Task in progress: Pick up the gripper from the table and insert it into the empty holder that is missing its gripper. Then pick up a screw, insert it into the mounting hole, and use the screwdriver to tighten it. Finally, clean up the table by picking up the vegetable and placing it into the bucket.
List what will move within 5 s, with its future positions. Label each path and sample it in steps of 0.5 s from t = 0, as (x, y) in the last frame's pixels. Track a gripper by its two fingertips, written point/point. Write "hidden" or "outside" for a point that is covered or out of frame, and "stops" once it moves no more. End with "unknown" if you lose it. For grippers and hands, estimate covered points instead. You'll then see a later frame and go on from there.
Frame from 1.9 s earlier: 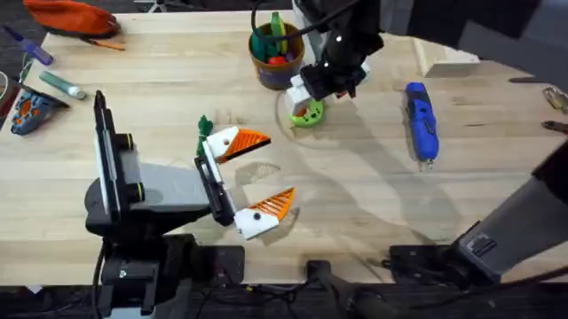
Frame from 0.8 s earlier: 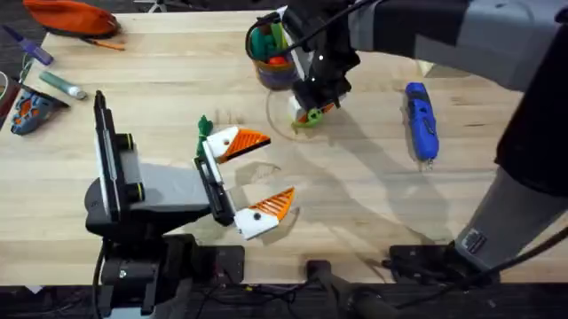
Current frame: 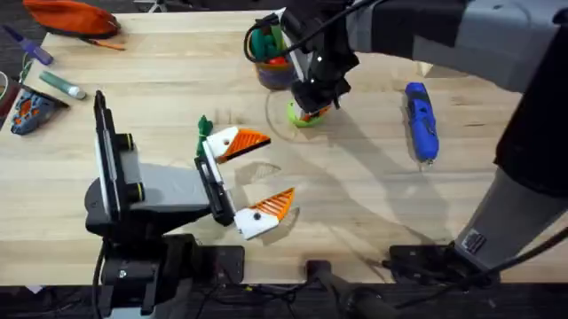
right gripper: (306, 120)/(312, 117) (306, 120)/(312, 117) (309, 120)/(313, 117) (310, 119)/(314, 117) (309, 118)/(313, 116) (309, 119)/(313, 117) (310, 109)/(314, 107) (311, 99)/(315, 97) (312, 90)/(316, 88) (300, 91)/(304, 89) (287, 93)/(291, 91)

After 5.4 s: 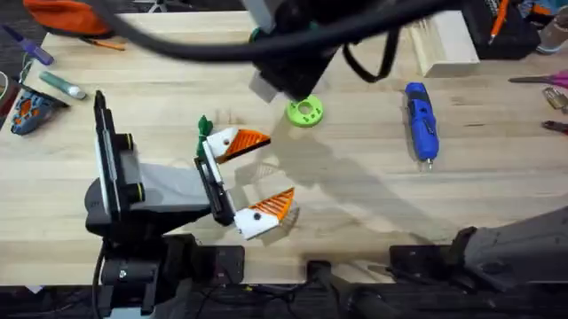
right gripper: (277, 94)/(281, 92) (247, 123)/(250, 121) (230, 137)/(233, 135) (228, 142)/(232, 139) (226, 142)/(230, 139) (226, 143)/(230, 140) (226, 144)/(229, 141) (225, 144)/(229, 141) (223, 153)/(231, 133) (222, 161)/(236, 119) (244, 133)/(269, 83)

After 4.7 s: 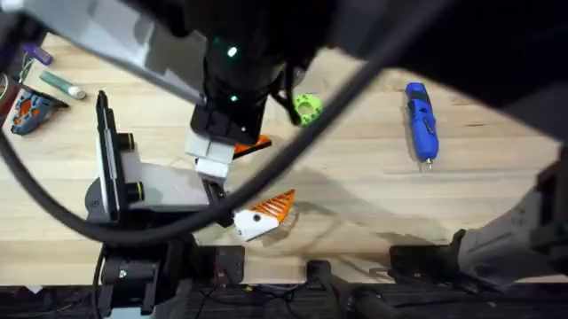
small black screw: hidden (227, 143) (227, 143) (227, 143) (227, 143) (227, 143) (230, 150) (236, 164) stops
left gripper: (272, 142)/(295, 190) (272, 142)/(295, 190) (272, 142)/(295, 190) (272, 142)/(295, 190) (272, 142)/(295, 190) (272, 142)/(295, 190) (274, 147)/(290, 181) (281, 159)/(284, 168) stops
right gripper: (222, 161)/(238, 113) (258, 113)/(289, 62) (330, 107)/(363, 81) (392, 98)/(428, 89) (411, 93)/(451, 86) (412, 92)/(453, 87) (412, 92)/(453, 87) (412, 92)/(453, 87) (408, 96)/(452, 91) (404, 101)/(452, 97) (399, 105)/(452, 102)

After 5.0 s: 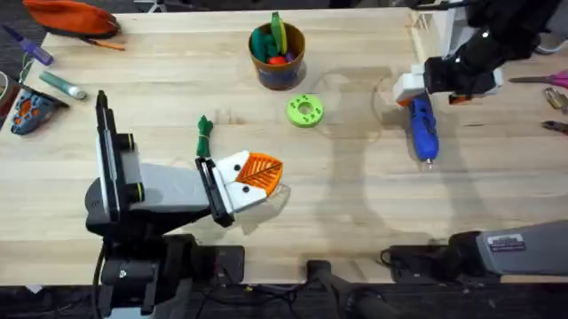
blue electric screwdriver: (422, 123) (422, 123) (422, 123) (422, 123) (422, 123) (422, 121) (424, 118) (422, 85) (420, 53) (403, 19) (335, 7)
right gripper: (399, 105)/(452, 102) (395, 113)/(447, 109) (392, 119)/(442, 115) (396, 118)/(437, 114) (404, 117)/(433, 114) (409, 116)/(432, 114) (411, 112)/(437, 111) (411, 72)/(438, 71) (412, 32)/(439, 32) outside outside

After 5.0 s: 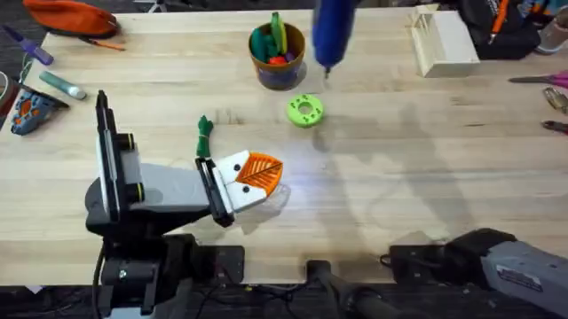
blue electric screwdriver: (335, 7) (308, 24) (284, 42) (251, 63) (226, 72) (217, 66) (206, 74) (195, 85) (192, 89) (191, 93) (191, 96)
right gripper: outside (280, 2)/(293, 0) (264, 16)/(275, 2) (232, 59)/(242, 25) (211, 88)/(221, 44) (204, 86)/(214, 41) (194, 98)/(202, 50) (185, 112)/(193, 62) (183, 117)/(190, 67) (181, 121)/(188, 70) (181, 122)/(188, 72)

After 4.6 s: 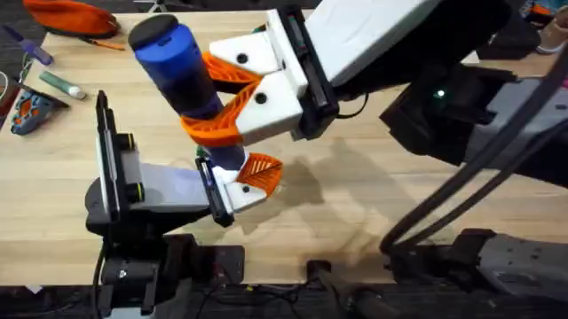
blue electric screwdriver: (191, 94) (191, 96) (191, 98) (191, 97) (190, 92) (206, 62) (254, 25) (346, 19) (392, 72) (389, 98) (382, 107)
right gripper: (181, 121)/(188, 71) (181, 122)/(188, 73) (181, 123)/(187, 74) (181, 121)/(188, 73) (182, 116)/(189, 68) (188, 69)/(197, 33) (228, 10)/(242, 0) (324, 7)/(344, 0) (368, 82)/(381, 49) (369, 110)/(370, 82) (364, 118)/(364, 92)

